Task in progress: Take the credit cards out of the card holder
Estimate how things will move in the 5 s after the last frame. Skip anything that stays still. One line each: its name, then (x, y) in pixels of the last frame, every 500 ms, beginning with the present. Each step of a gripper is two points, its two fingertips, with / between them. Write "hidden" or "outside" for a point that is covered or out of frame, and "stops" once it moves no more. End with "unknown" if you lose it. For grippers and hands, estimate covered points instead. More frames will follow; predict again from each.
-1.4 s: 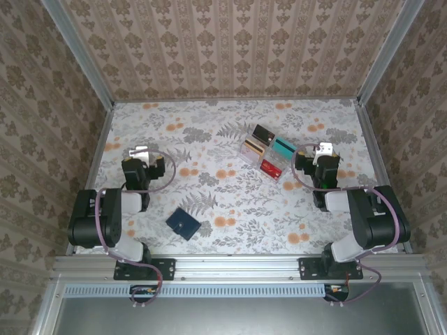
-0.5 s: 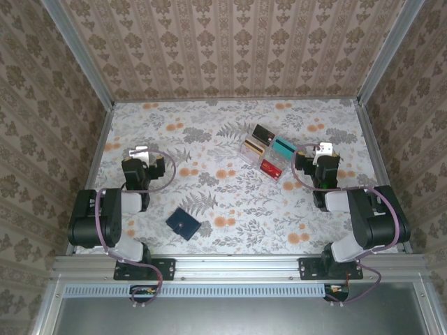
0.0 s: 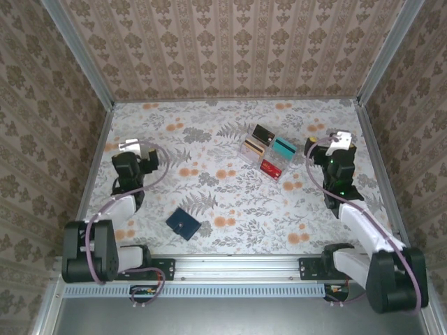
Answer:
navy blue card holder: (183, 223) (183, 223) (183, 223) (183, 223) (198, 213) (213, 203) (219, 199) (219, 200) (223, 197) (229, 188) (229, 188)
robot's left gripper: (124, 155)/(149, 151) (127, 169)/(150, 157) (156, 201)/(175, 189) (169, 224)/(184, 216) (188, 214)/(198, 208) (201, 194)/(213, 187) (195, 178)/(206, 172) (178, 182)/(189, 174) (175, 180)/(186, 171) (194, 178)/(208, 171) (214, 177)/(228, 172)
robot's right gripper: (314, 138)/(341, 142) (314, 126)/(339, 137) (245, 146)/(269, 148) (231, 156)/(255, 157) (231, 156)/(255, 158) (235, 162)/(258, 164) (225, 194)/(238, 194) (212, 204)/(230, 197) (221, 207)/(241, 198) (239, 192)/(259, 189) (238, 187)/(254, 190)

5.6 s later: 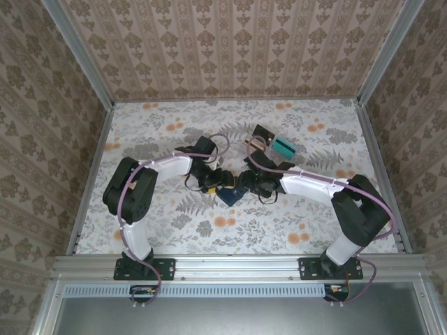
navy blue card holder: (232, 191) (235, 193) (232, 192) (229, 190) (227, 188) (226, 188) (225, 189) (222, 189) (220, 189) (218, 188) (215, 186)
robot's left gripper: (218, 191)/(232, 187) (223, 200)/(233, 197) (219, 191)/(226, 188) (222, 194)/(227, 191) (220, 188)/(222, 187) (220, 188)/(221, 187) (220, 188)/(221, 188) (218, 188)/(219, 188) (200, 181)/(214, 176) (172, 176)/(193, 167) (160, 179)/(180, 167)
robot's right gripper: (242, 184)/(256, 189) (242, 190)/(250, 193) (240, 191)/(245, 193) (236, 190)/(241, 192) (232, 182)/(242, 185) (224, 182)/(233, 185) (227, 187)/(234, 189) (243, 191)/(250, 191) (234, 187)/(240, 188) (233, 183)/(235, 183) (212, 176)/(214, 176)

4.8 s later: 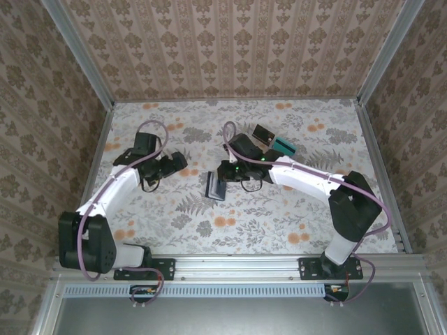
robot's left gripper: (162, 176)/(182, 165) (164, 182)/(184, 170) (195, 183)/(210, 173) (204, 183)/(216, 176) (205, 188)/(217, 181) (208, 186)/(217, 181) (215, 185)/(220, 182) (217, 184)/(224, 180) (217, 188)/(224, 185) (218, 186)/(220, 185) (192, 180)/(200, 175)
robot's right gripper: (219, 176)/(221, 176) (216, 175)/(218, 175) (242, 178)/(243, 178) (245, 183)/(246, 183) (245, 184)/(247, 185) (245, 184)/(247, 185) (235, 186)/(236, 186) (234, 185)/(241, 186) (233, 179)/(241, 180) (226, 190)/(228, 190) (223, 189)/(226, 189)

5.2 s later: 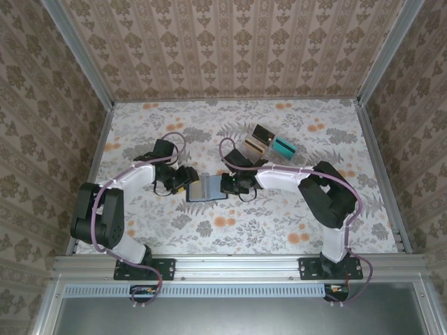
robot's left gripper: (186, 188)/(196, 181) (189, 190)/(199, 184) (191, 191)/(201, 184) (190, 188)/(199, 183) (192, 190)/(201, 185) (196, 189)/(205, 184) (204, 188)/(212, 184) (216, 184)/(223, 179) (210, 180)/(217, 175) (191, 186)/(200, 180) (192, 191)/(202, 185)

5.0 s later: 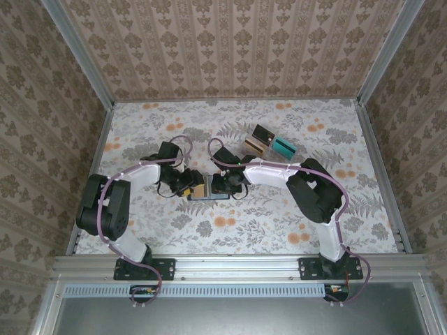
orange credit card: (198, 187) (198, 186) (199, 186) (208, 185) (217, 185) (219, 186) (219, 186) (219, 186) (218, 185) stops
robot's left gripper: (192, 191)/(202, 185) (194, 191)/(204, 185) (196, 188)/(203, 184) (208, 185)/(214, 180) (211, 182)/(219, 176) (208, 182)/(213, 178) (209, 185)/(214, 182) stops
robot's right gripper: (216, 191)/(222, 191) (216, 191)/(222, 191) (216, 191)/(222, 191) (221, 185)/(227, 186) (228, 176)/(234, 177) (223, 181)/(226, 182) (225, 186)/(229, 187) stops

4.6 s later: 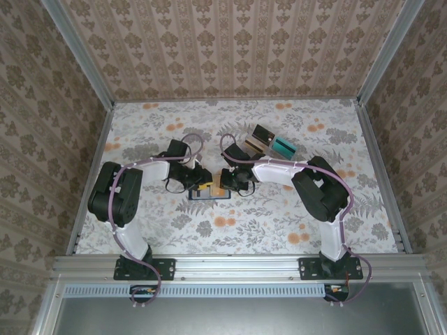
orange credit card: (217, 185) (215, 185) (213, 185) (211, 186) (210, 186) (210, 186) (205, 186) (201, 179) (203, 159) (204, 143) (205, 143)
robot's left gripper: (210, 185)/(213, 183) (210, 185)/(210, 185) (204, 184)/(204, 184) (203, 185)/(203, 185) (203, 186)/(203, 185) (203, 187)/(206, 183) (205, 187)/(205, 187) (192, 181)/(192, 181) (195, 155)/(195, 154) (197, 145)/(197, 145) (198, 144)/(198, 144)
robot's right gripper: (223, 187)/(226, 188) (223, 187)/(226, 188) (223, 187)/(226, 188) (219, 186)/(222, 186) (216, 186)/(221, 187) (216, 186)/(220, 187) (216, 187)/(220, 187) (213, 173)/(222, 176) (206, 151)/(215, 158) (209, 141)/(210, 144) (208, 141)/(209, 145)

